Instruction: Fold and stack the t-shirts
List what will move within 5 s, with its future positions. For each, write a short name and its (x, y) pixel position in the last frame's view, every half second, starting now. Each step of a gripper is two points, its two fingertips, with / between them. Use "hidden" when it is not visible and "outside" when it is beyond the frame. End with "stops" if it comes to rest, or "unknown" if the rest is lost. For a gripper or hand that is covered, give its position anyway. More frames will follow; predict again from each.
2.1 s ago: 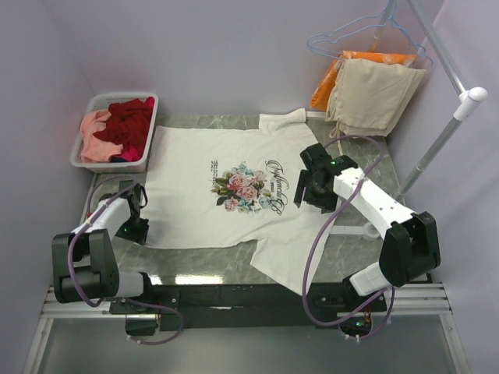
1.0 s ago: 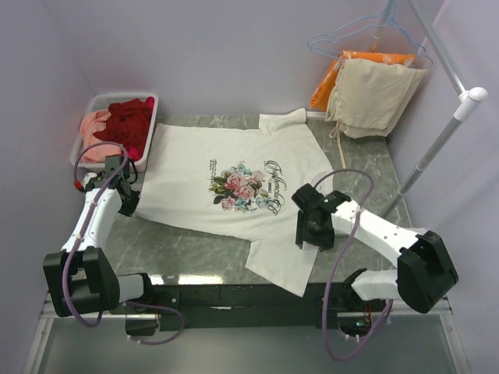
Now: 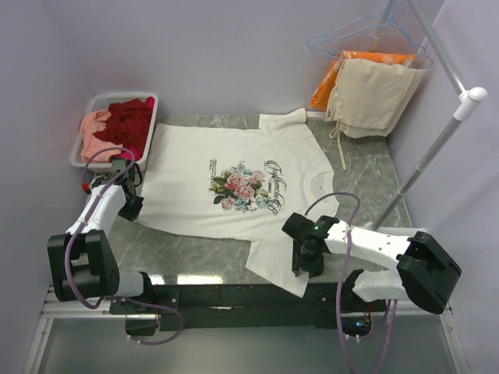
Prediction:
white t-shirt with floral print: (242, 189) (242, 189) (242, 189) (241, 187) (240, 182) (239, 171) stops
robot's left gripper: (134, 217)/(134, 217) (134, 217)/(134, 217) (130, 221)/(130, 221) (134, 231)/(134, 231) (132, 226)/(132, 226) (138, 198)/(138, 198) (143, 183)/(143, 183) (150, 180)/(150, 180) (144, 172)/(158, 160) (175, 170)/(191, 161) (196, 179)/(212, 171)
robot's right gripper: (296, 274)/(308, 276) (299, 279)/(301, 280) (309, 268)/(309, 268) (323, 249)/(323, 249) (325, 242)/(325, 242) (332, 205)/(332, 205) (322, 194)/(322, 194) (318, 188)/(318, 188) (310, 183)/(318, 186) (305, 195)/(312, 197) (286, 200)/(294, 202)

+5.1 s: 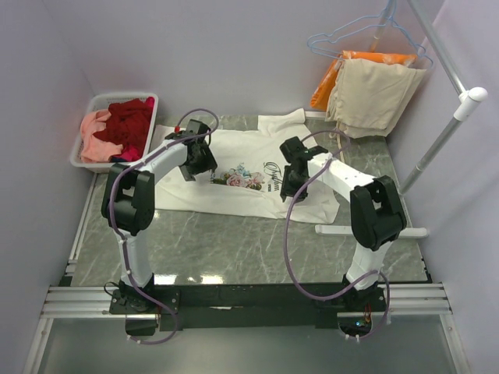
robot's left gripper: (196, 179)/(212, 171) (192, 182)/(208, 175) (189, 187)/(205, 180) stops
robot's right gripper: (284, 201)/(292, 203) (275, 210)/(283, 211) (279, 212)/(283, 212) (281, 206)/(286, 207) (282, 206)/(287, 206) (283, 203)/(287, 203) (286, 202)/(286, 202) (283, 173)/(283, 173) (278, 171)/(278, 171) (290, 164)/(293, 165) (307, 196)/(312, 197)

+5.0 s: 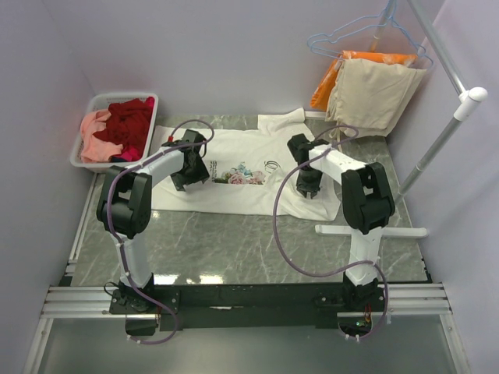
robot's left gripper: (185, 189)/(202, 182) (185, 190)/(202, 183) (185, 190)/(202, 183) (185, 190)/(202, 183) (185, 189)/(202, 182) (185, 190)/(201, 183) (183, 190)/(200, 183) (176, 198)/(193, 191) (162, 212)/(179, 203) stops
robot's right gripper: (307, 196)/(312, 197) (309, 192)/(314, 194) (308, 199)/(314, 201) (314, 197)/(320, 199) (316, 197)/(316, 197) (317, 171)/(317, 171) (313, 164)/(317, 166) (323, 180)/(329, 183) (327, 203)/(333, 205) (325, 209)/(329, 210) (332, 213)/(332, 213)

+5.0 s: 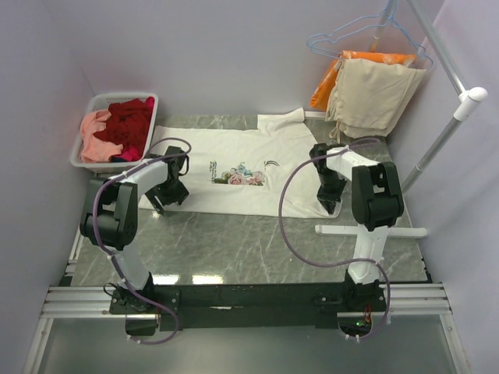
white t-shirt with floral print: (240, 170) (238, 171) (236, 172) (236, 172) (245, 176) (251, 179) stops
robot's left gripper: (162, 214)/(178, 204) (158, 216)/(175, 206) (151, 211)/(169, 201) (149, 211)/(167, 201) (149, 210)/(167, 200) (151, 210)/(168, 200) (170, 140)/(185, 130) (166, 147)/(181, 137) (171, 143)/(185, 134) (171, 144)/(182, 137) (171, 146)/(176, 142)
robot's right gripper: (332, 213)/(332, 213) (342, 212)/(342, 212) (330, 178)/(331, 179) (304, 201)/(306, 201) (315, 209)/(318, 209) (333, 218)/(335, 218) (318, 156)/(322, 157) (302, 145)/(305, 146) (295, 132)/(298, 133) (297, 126)/(300, 128) (296, 121)/(299, 123)

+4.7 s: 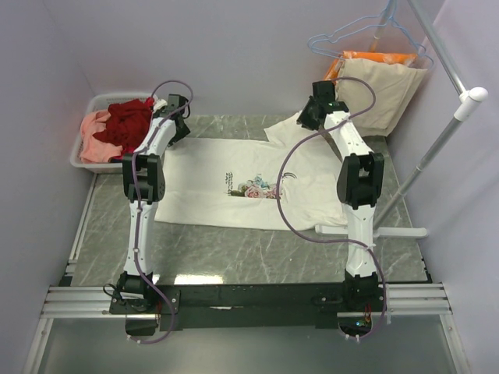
robot's left gripper: (171, 145)/(181, 138) (171, 146)/(175, 143) (172, 151)/(184, 143) (171, 154)/(185, 145) (171, 151)/(186, 143) (169, 146)/(187, 139) (172, 194)/(191, 189) (177, 205)/(197, 200) (175, 212)/(195, 207) (176, 214)/(195, 209) (174, 224)/(193, 219)
robot's right gripper: (297, 123)/(301, 125) (295, 123)/(299, 125) (295, 123)/(299, 125) (295, 127)/(299, 129) (300, 129)/(304, 131) (320, 156)/(325, 158) (325, 190)/(330, 192) (318, 196)/(323, 197) (316, 195)/(320, 197) (316, 202)/(320, 203) (317, 208)/(321, 209)

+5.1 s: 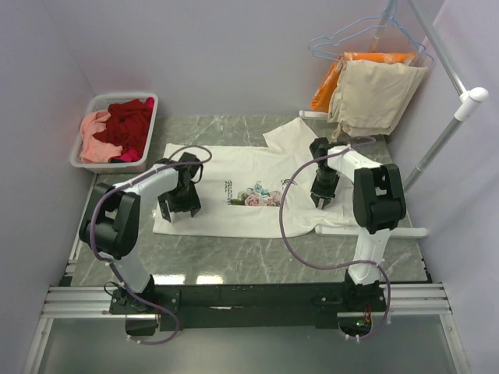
robot's left gripper: (171, 220)/(191, 215) (166, 169)/(182, 161) (168, 149)/(181, 142) (167, 149)/(181, 143) (169, 148)/(171, 148) (170, 150)/(170, 150) (180, 157)/(180, 157) (175, 154)/(175, 154) (173, 158)/(173, 158) (170, 164)/(170, 164) (166, 173)/(166, 173)
robot's right gripper: (318, 207)/(322, 208) (313, 160)/(318, 161) (303, 159)/(307, 160) (301, 155)/(305, 156) (300, 157)/(304, 158) (298, 125)/(304, 129) (297, 104)/(309, 110) (303, 109)/(316, 114) (308, 121)/(317, 127) (304, 151)/(312, 155) (309, 177)/(316, 179)

